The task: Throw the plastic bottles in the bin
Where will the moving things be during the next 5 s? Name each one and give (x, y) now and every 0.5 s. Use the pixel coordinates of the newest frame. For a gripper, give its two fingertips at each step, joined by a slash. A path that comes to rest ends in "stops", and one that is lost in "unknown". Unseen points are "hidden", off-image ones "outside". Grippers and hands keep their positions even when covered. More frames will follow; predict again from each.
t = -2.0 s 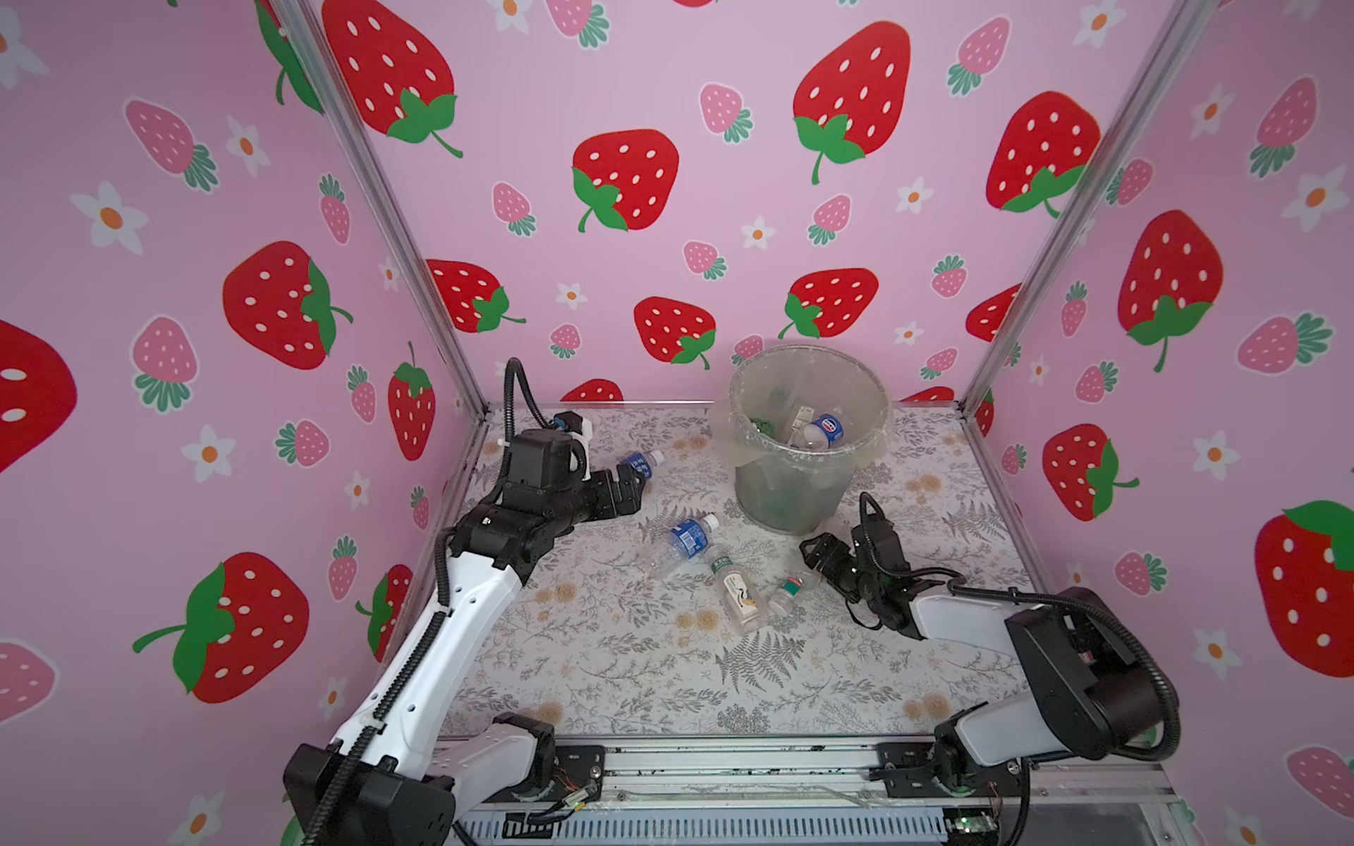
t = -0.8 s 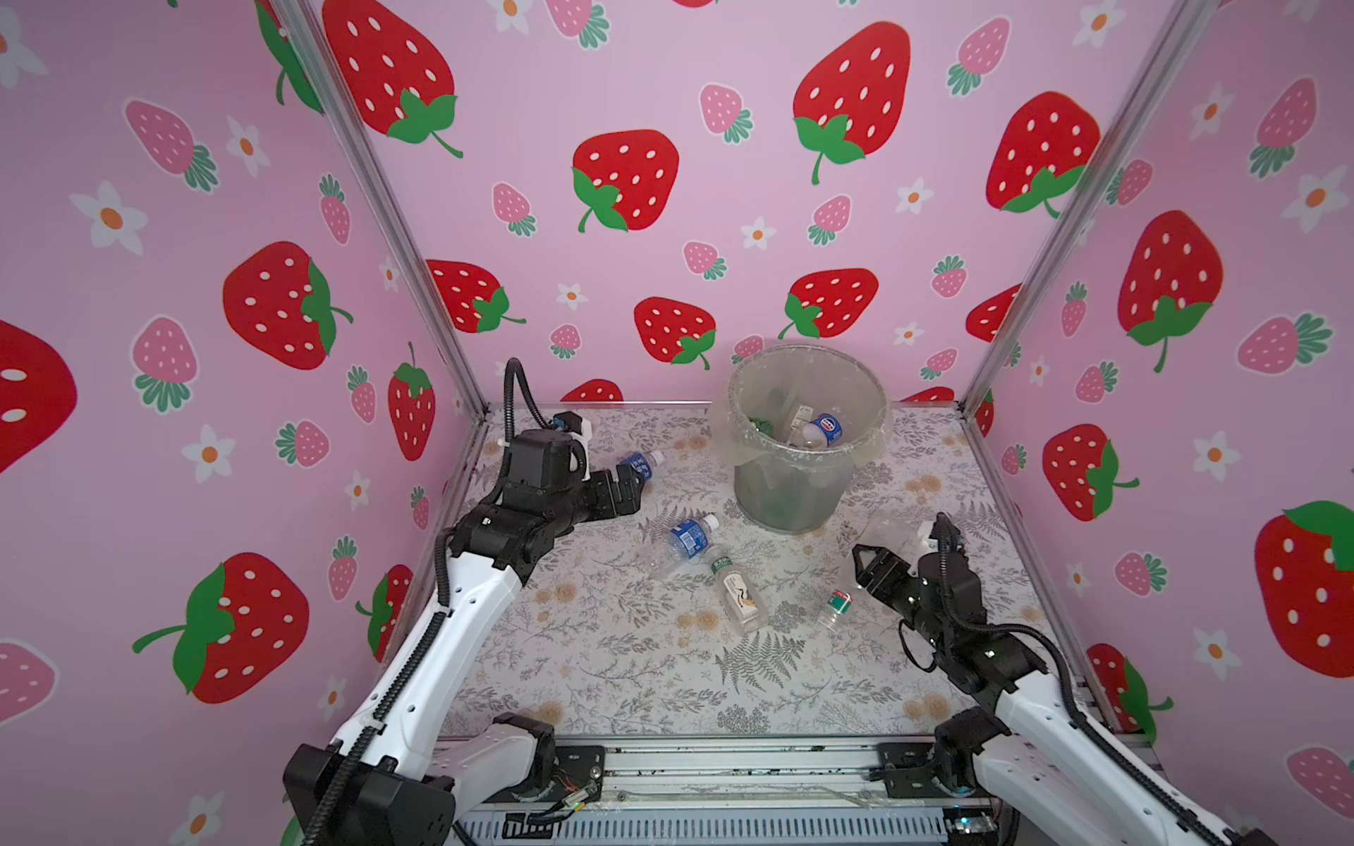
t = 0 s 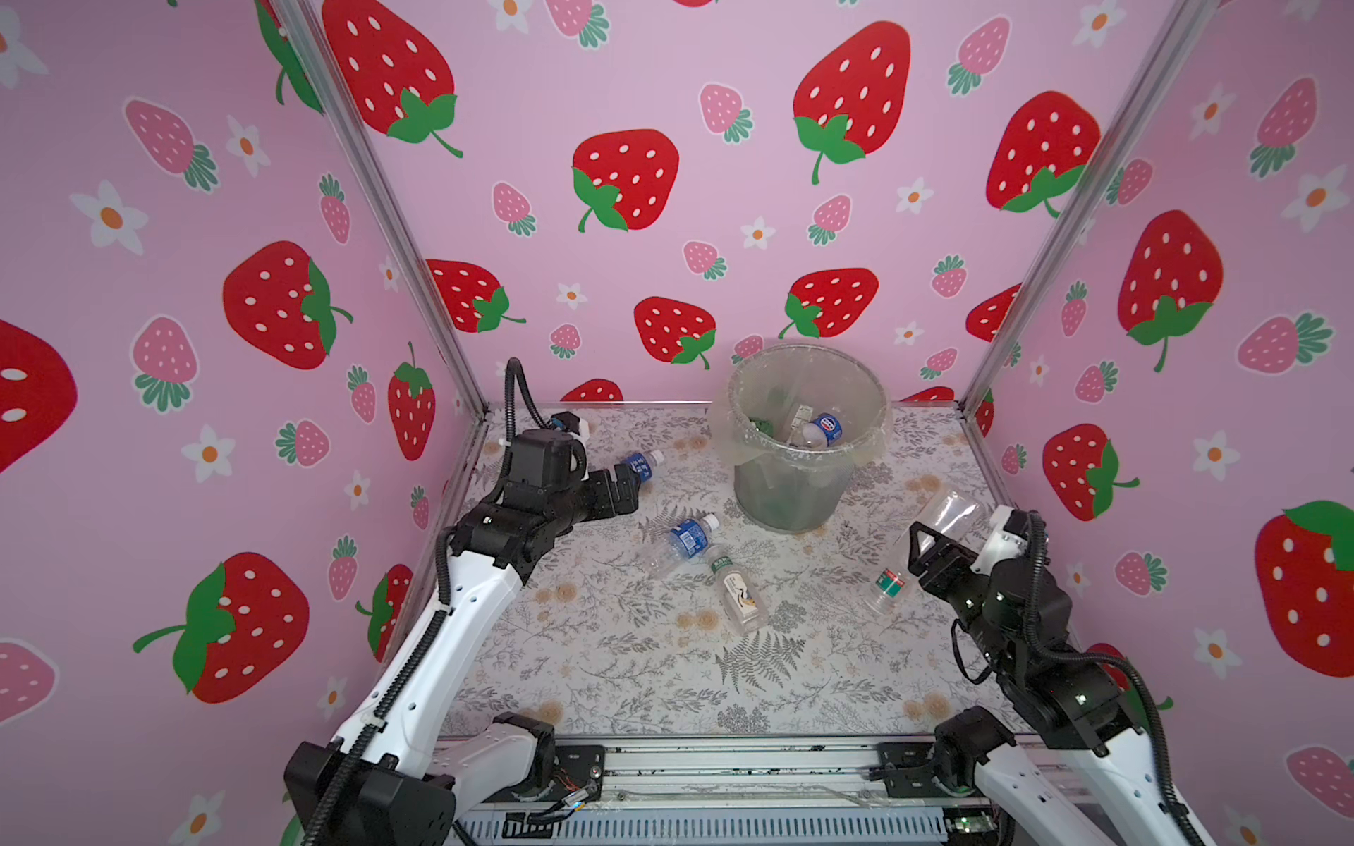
clear bottle with red and white label: (925, 548) (925, 501) (840, 376) (779, 417) stops
left gripper: (639, 503)/(635, 472) (639, 503)/(635, 472) (639, 505)/(635, 474) (639, 505)/(635, 474) (646, 515)/(640, 483) (652, 525)/(645, 492) (661, 534)/(653, 500) (675, 539)/(672, 504) (690, 553)/(693, 518) (697, 565)/(704, 531) (693, 569)/(702, 536)
right gripper: (914, 527)/(937, 558) (916, 484)/(939, 516) (850, 292)/(846, 334) (874, 366)/(874, 410) (868, 433)/(871, 475) (863, 500)/(869, 540) (858, 556)/(867, 595) (856, 567)/(866, 606) (854, 572)/(865, 613) stops

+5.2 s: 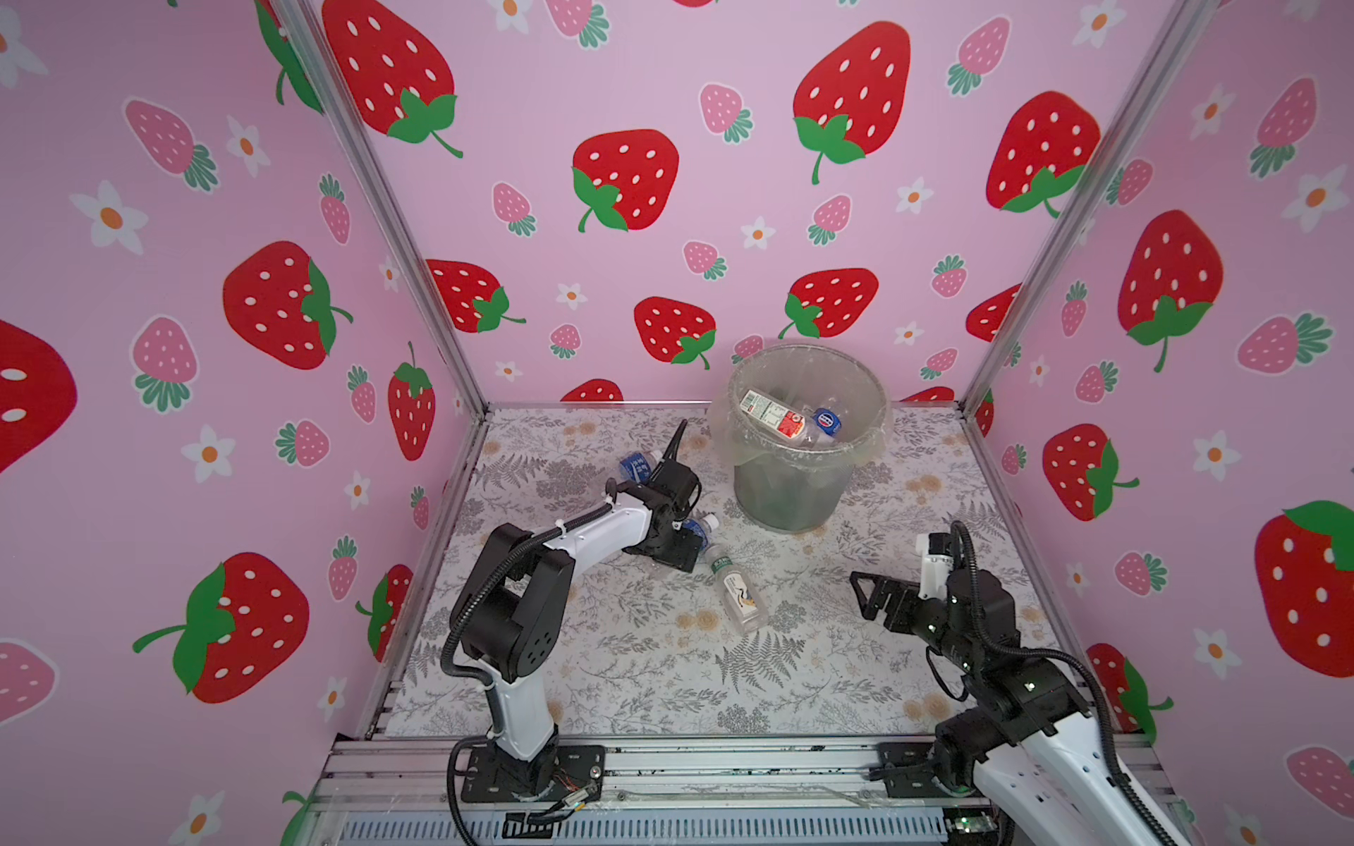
blue-label water bottle: (685, 539) (681, 535) (682, 529) (683, 514) (679, 495) (676, 448) (707, 398) (800, 369) (800, 394) stops
left gripper: (692, 571)/(700, 537) (685, 567)/(696, 535) (683, 563)/(693, 532) (683, 550)/(690, 520) (675, 541)/(685, 510) (673, 509)/(688, 471) (704, 461)/(719, 418) (789, 401)/(796, 361) (728, 426)/(736, 381) (648, 481)/(639, 444) (600, 490)/(586, 453)

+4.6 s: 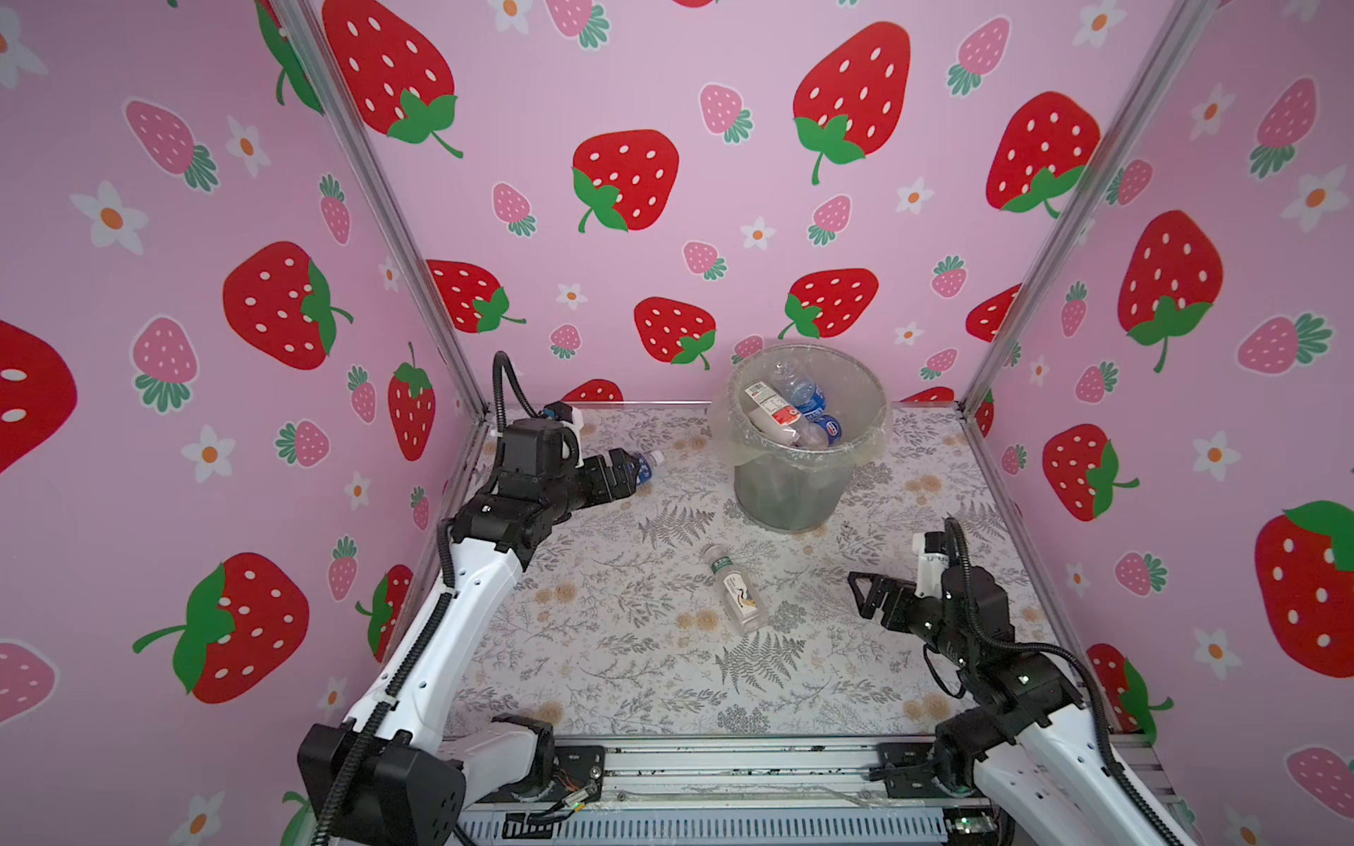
clear bottle with cream label: (734, 588) (734, 588) (734, 588) (734, 588) (734, 588) (734, 588) (734, 588) (734, 588) (754, 568) (788, 544) (834, 529)
left gripper: (637, 489)/(626, 453) (595, 491)/(580, 453) (594, 491)/(578, 456) (594, 491)/(577, 456) (592, 492)/(576, 457) stops
right gripper: (848, 575)/(863, 615) (831, 569)/(846, 609) (786, 580)/(800, 618) (757, 582)/(769, 619) (736, 587)/(746, 623) (722, 592)/(733, 630) (715, 593)/(726, 630) (721, 594)/(733, 627) (744, 584)/(765, 608) (776, 568)/(808, 587) (818, 551)/(853, 572)

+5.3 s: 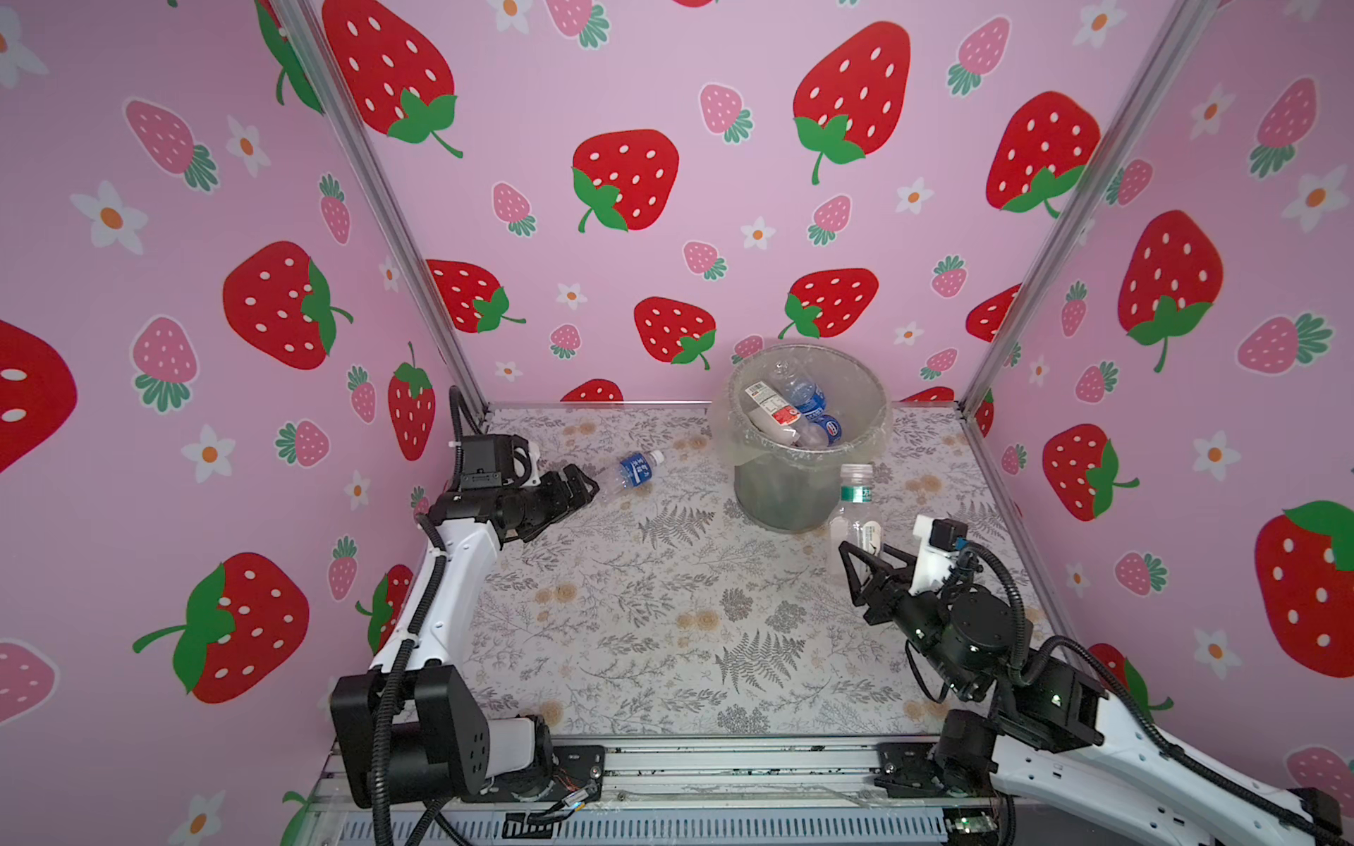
clear bottle with cream label: (861, 525) (851, 477) (876, 364) (815, 404) (812, 423) stops
left gripper: (588, 501)/(575, 467) (588, 501)/(575, 467) (588, 501)/(575, 467) (590, 501)/(575, 467) (590, 501)/(575, 467) (588, 501)/(575, 467) (588, 499)/(576, 465) (593, 481)/(584, 447) (618, 475)/(619, 441) (635, 477)/(642, 443) (639, 491)/(645, 459)
right gripper: (842, 546)/(880, 567) (834, 495)/(872, 514) (855, 376)/(893, 398) (831, 421)/(838, 465) (846, 489)/(857, 537) (844, 540)/(859, 589) (850, 561)/(867, 612) (848, 574)/(867, 625) (847, 580)/(866, 630) stops

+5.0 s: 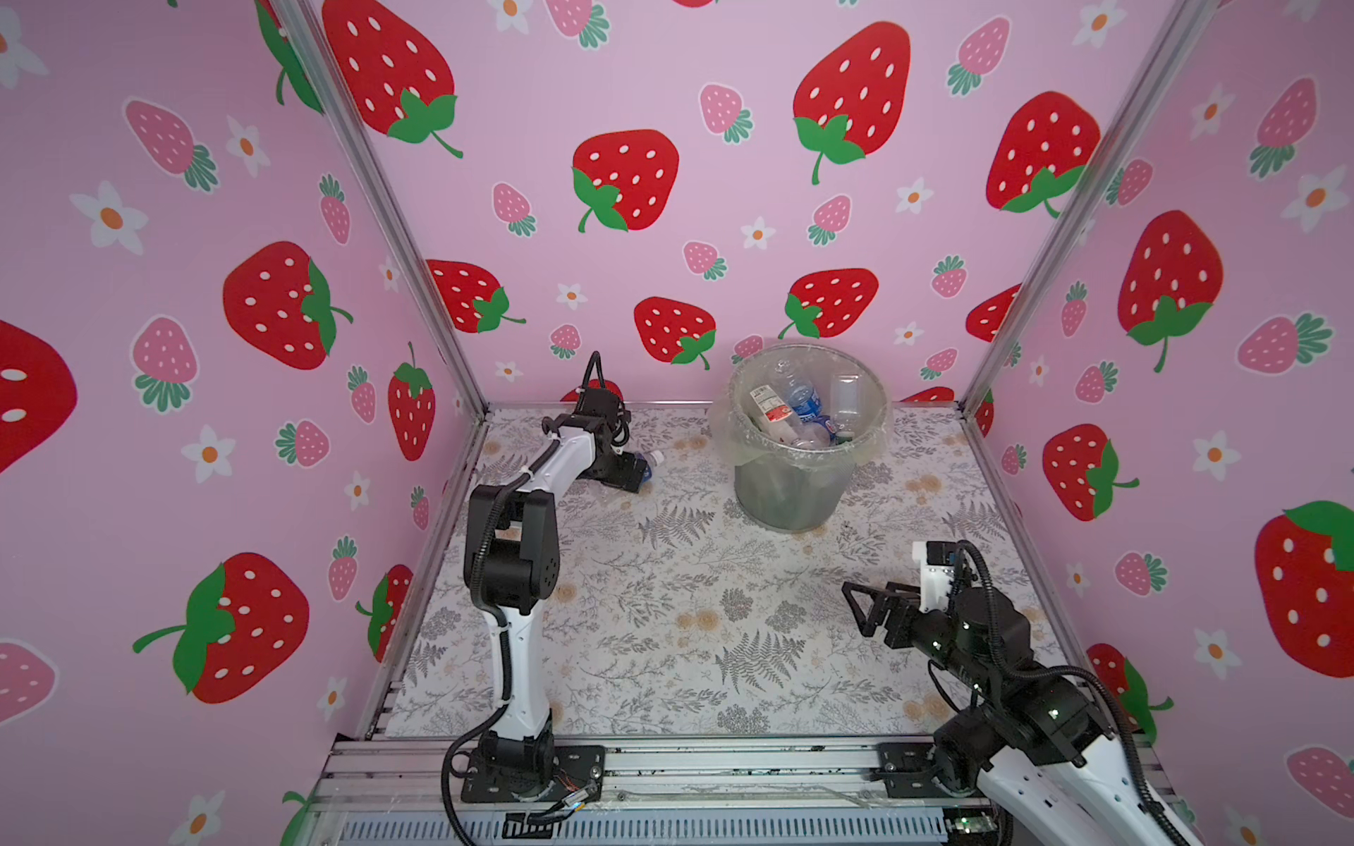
blue-label water bottle: (633, 470) (633, 469) (634, 468) (635, 456) (643, 450) (656, 450) (688, 462) (732, 411) (795, 402) (823, 405) (825, 419)
left gripper: (639, 491)/(645, 459) (637, 496)/(645, 464) (635, 499)/(643, 470) (638, 489)/(643, 462) (646, 488)/(653, 463) (658, 495)/(671, 474) (683, 530)/(701, 499) (722, 489)/(740, 448) (755, 460)/(760, 415) (689, 490)/(688, 445) (628, 552)/(622, 510)
right gripper: (842, 584)/(863, 634) (842, 584)/(863, 634) (842, 584)/(863, 634) (843, 584)/(865, 634) (844, 584)/(865, 634) (844, 584)/(865, 634) (861, 577)/(877, 629) stops

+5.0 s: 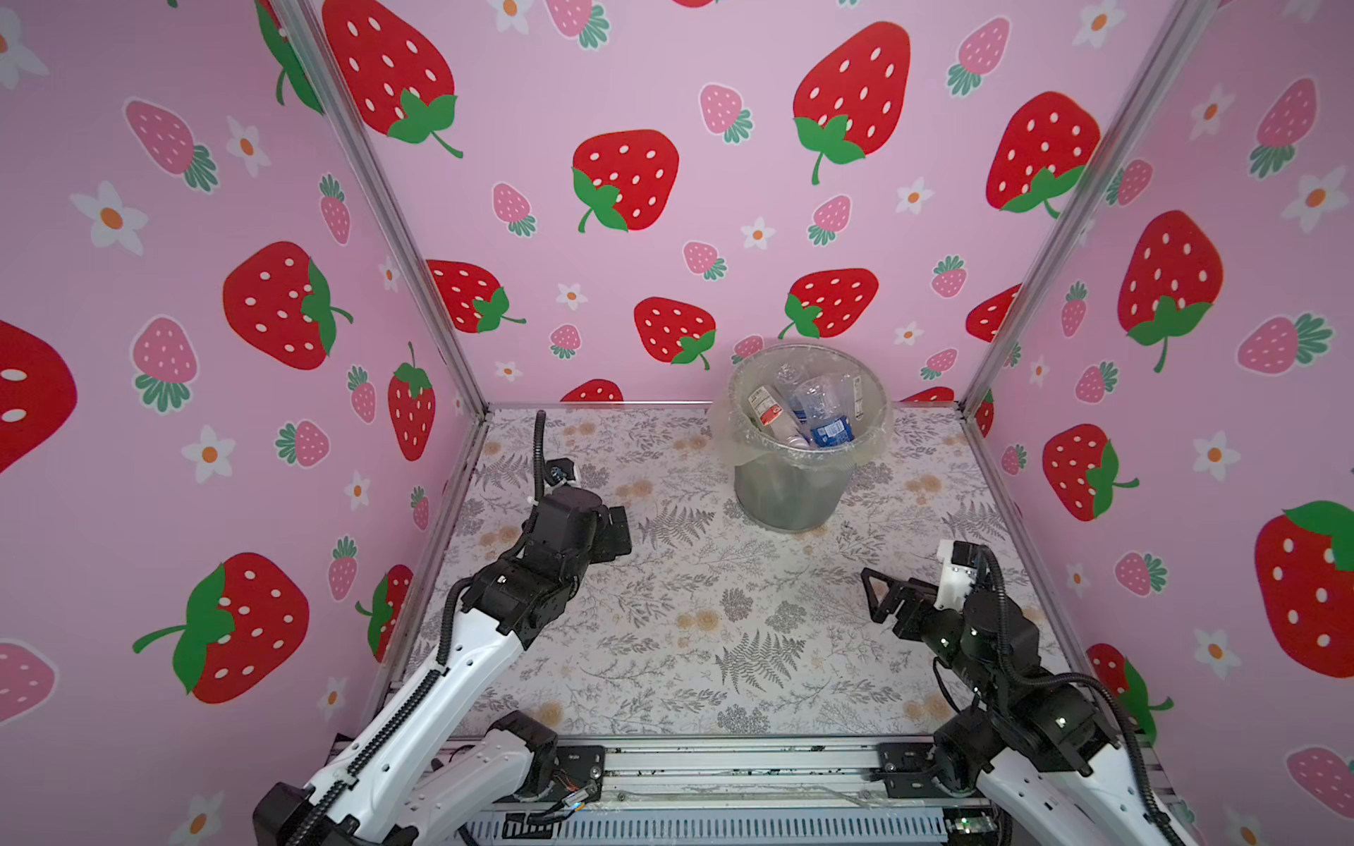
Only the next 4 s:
left gripper: (628, 552)/(622, 510) (599, 563)/(588, 525) (575, 565)/(561, 531) (584, 559)/(570, 525) (593, 561)/(585, 523) (597, 554)/(590, 518) stops
right gripper: (863, 571)/(874, 620) (876, 539)/(874, 586) (899, 525)/(882, 567) (905, 522)/(885, 560) (924, 516)/(900, 551) (936, 521)/(912, 555) (918, 515)/(901, 551) (900, 509)/(889, 547) (895, 508)/(886, 546)

